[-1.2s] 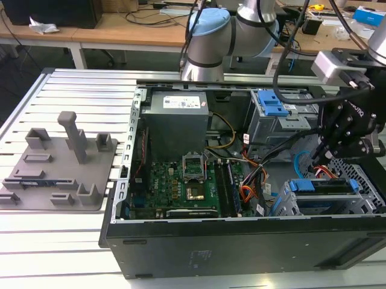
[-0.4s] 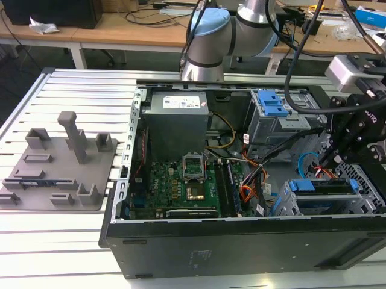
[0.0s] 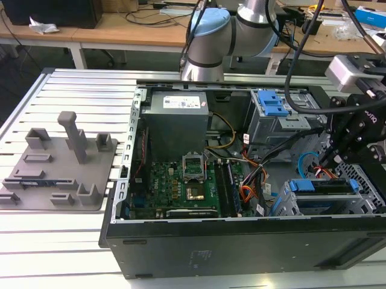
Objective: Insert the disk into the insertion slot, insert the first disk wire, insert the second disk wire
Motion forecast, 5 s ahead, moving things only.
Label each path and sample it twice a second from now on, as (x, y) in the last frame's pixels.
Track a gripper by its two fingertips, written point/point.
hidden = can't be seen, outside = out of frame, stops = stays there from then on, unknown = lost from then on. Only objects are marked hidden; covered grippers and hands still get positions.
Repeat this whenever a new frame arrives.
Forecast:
gripper: (325, 161)/(326, 164) (324, 161)/(326, 164) (321, 164)/(323, 167) (322, 165)/(324, 168) (323, 167)/(325, 170) (324, 169)/(326, 172) (325, 170)/(327, 174) stops

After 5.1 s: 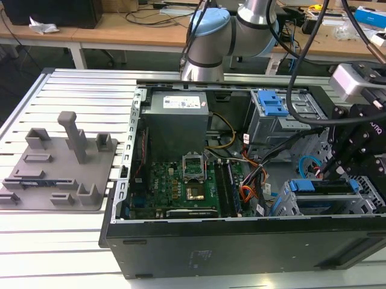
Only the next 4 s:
gripper: (327, 172)/(328, 175) (326, 173)/(328, 176) (326, 175)/(327, 178) (324, 177)/(326, 180) (320, 176)/(323, 183) (325, 165)/(331, 175) (332, 153)/(338, 162) (340, 150)/(340, 150) (340, 150)/(340, 150)

